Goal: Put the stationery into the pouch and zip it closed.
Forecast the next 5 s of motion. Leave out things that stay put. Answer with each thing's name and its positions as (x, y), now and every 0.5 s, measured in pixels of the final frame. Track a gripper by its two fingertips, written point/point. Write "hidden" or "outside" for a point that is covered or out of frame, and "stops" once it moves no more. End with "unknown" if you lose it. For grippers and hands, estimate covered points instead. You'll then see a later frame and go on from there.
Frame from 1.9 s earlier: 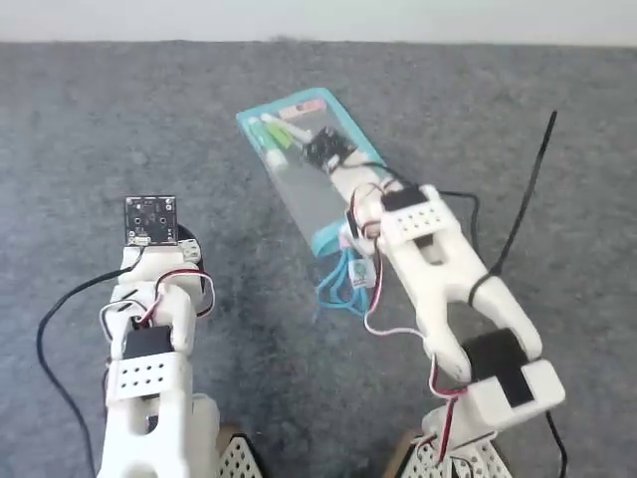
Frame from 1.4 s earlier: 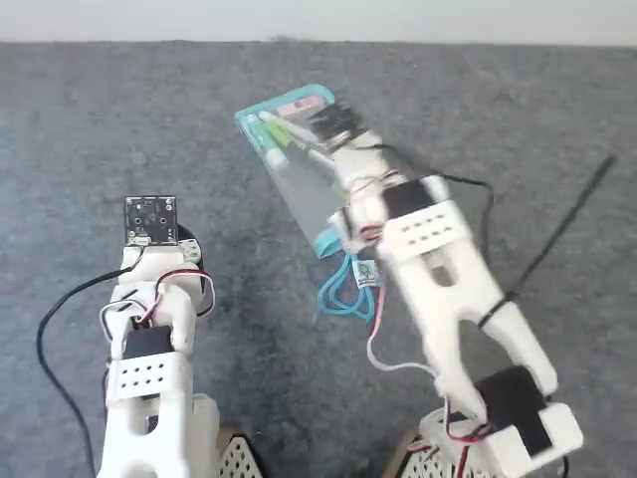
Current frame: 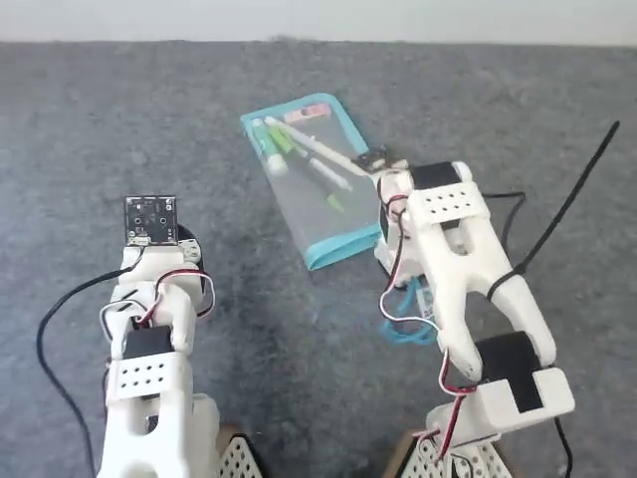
blue-trimmed mesh pouch: (320, 178) (320, 178) (320, 178) (320, 178) (320, 178) (320, 178) (320, 178) (320, 178) (313, 184) (306, 190) (302, 199)
green and white glue stick: (269, 147) (269, 147) (269, 147) (269, 147) (269, 147) (269, 147) (269, 147) (269, 147) (267, 154) (265, 161) (265, 169)
white pen: (316, 146) (316, 146) (316, 146) (316, 146) (316, 146) (316, 146) (316, 146) (316, 146) (313, 157) (310, 168) (309, 179)
green-capped pen: (308, 169) (308, 169) (308, 169) (308, 169) (308, 169) (308, 169) (308, 169) (308, 169) (303, 174) (298, 178) (295, 184)
pink eraser: (307, 114) (307, 114) (307, 114) (307, 114) (307, 114) (307, 114) (307, 114) (307, 114) (309, 126) (312, 139) (317, 152)
left gripper: (166, 222)/(175, 222) (166, 222)/(175, 222) (166, 222)/(175, 222) (166, 222)/(175, 222) (166, 222)/(175, 222) (166, 222)/(175, 222) (166, 222)/(175, 222) (168, 223)/(177, 223) (184, 227)/(209, 231) (200, 230)/(240, 239) (222, 236)/(256, 245)
right gripper: (384, 225)/(404, 215) (386, 217)/(408, 208) (381, 218)/(403, 209) (381, 219)/(400, 209) (383, 219)/(396, 212) (384, 219)/(393, 214) (384, 218)/(392, 214) (385, 207)/(393, 203) (371, 209)/(379, 204) (357, 210)/(365, 205) (347, 222)/(355, 216)

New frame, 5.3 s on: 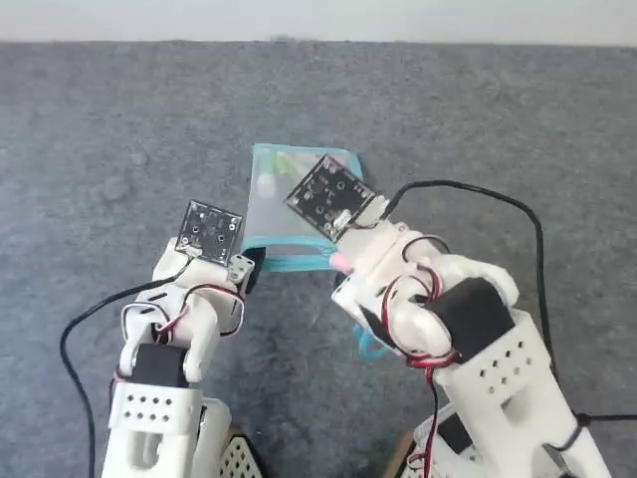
blue-trimmed mesh pouch: (303, 207) (295, 221) (295, 221) (293, 219) (289, 211) (289, 210) (294, 194) (307, 165) (299, 179) (289, 204) (301, 204)
green and white glue stick: (266, 175) (268, 180) (268, 180) (266, 179) (259, 172) (259, 171) (265, 155) (280, 127) (281, 141) (265, 172) (277, 172)
white pen: (309, 185) (316, 203) (316, 203) (314, 201) (309, 193) (308, 193) (307, 192) hidden hidden (299, 192) (312, 188)
green-capped pen: (296, 189) (300, 201) (300, 201) (298, 199) (293, 192) (292, 192) (295, 179) (304, 151) hidden (287, 193) (300, 189)
pink eraser: (322, 160) (332, 183) (332, 183) (330, 180) (318, 168) (318, 168) (318, 167) hidden hidden (317, 184) (334, 180)
left gripper: (239, 242)/(253, 247) (217, 238)/(226, 241) (216, 238)/(225, 241) (216, 237)/(225, 239) (216, 235)/(225, 237) (216, 235)/(225, 237) (212, 233)/(226, 235) (203, 229)/(229, 231) (278, 248)/(320, 273) (279, 247)/(307, 272) (261, 251)/(276, 262)
right gripper: (344, 239)/(352, 233) (317, 329)/(336, 309) (305, 342)/(321, 294) (313, 284)/(346, 242) (308, 276)/(340, 242) (306, 267)/(326, 234) (318, 238)/(328, 228) (337, 206)/(345, 200) (329, 221)/(338, 213) (325, 247)/(334, 240) (335, 247)/(344, 241)

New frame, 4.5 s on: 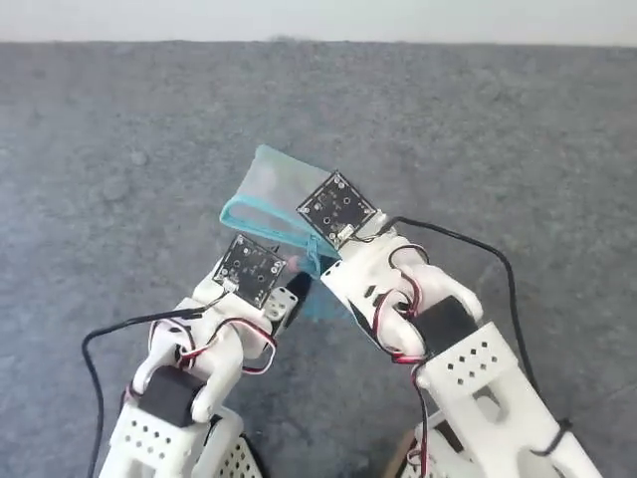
blue-trimmed mesh pouch: (289, 204) (301, 204) (311, 200) (318, 188) (362, 169) (368, 176) (374, 183) (374, 195) stops
green and white glue stick: (265, 172) (277, 172) (286, 168) (292, 160) (324, 138) (333, 145) (341, 152) (340, 160) stops
white pen: (299, 192) (312, 188) (324, 181) (331, 167) (359, 156) (369, 157) (379, 158) (377, 168) stops
green-capped pen: (287, 193) (300, 189) (313, 183) (324, 173) (350, 159) (360, 163) (370, 166) (373, 178) stops
pink eraser: (317, 184) (334, 180) (345, 170) (348, 152) (370, 142) (374, 138) stops
left gripper: (279, 247)/(307, 272) (261, 251)/(276, 262) (237, 248)/(245, 250) (204, 235)/(212, 236) (217, 246)/(228, 248) (214, 241)/(241, 244) (211, 235)/(255, 240) (211, 235)/(255, 240) (219, 235)/(264, 244) (246, 245)/(289, 261) (226, 268)/(260, 279)
right gripper: (325, 247)/(334, 240) (335, 247)/(344, 241) (345, 242)/(354, 236) (356, 228)/(364, 223) (417, 208)/(426, 205) (409, 217)/(418, 213) (400, 225)/(409, 220) (401, 238)/(451, 217) (417, 243)/(428, 240) (446, 269)/(456, 266) (458, 291)/(468, 289)

